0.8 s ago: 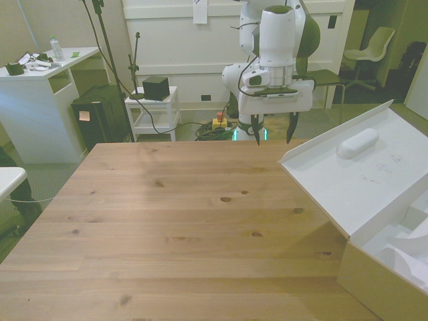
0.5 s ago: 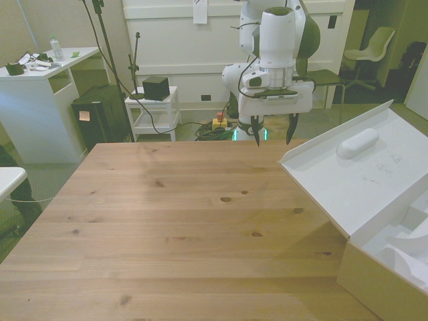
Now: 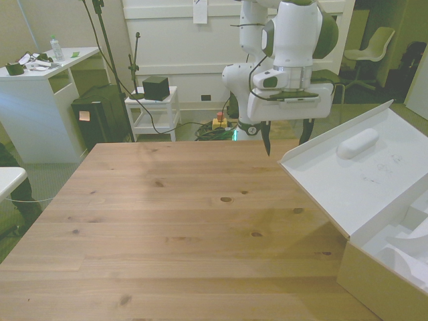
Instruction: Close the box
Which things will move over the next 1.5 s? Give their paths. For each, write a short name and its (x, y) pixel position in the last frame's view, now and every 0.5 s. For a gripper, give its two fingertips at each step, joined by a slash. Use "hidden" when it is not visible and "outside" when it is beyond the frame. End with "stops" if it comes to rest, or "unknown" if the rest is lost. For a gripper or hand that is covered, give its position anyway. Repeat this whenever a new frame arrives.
cardboard box with white interior: (379, 206) (384, 204) (392, 231) (397, 257)
robot gripper with black fingers: (269, 156)/(300, 153) (301, 158)/(337, 156) (353, 166)/(388, 163) (367, 179)/(401, 176)

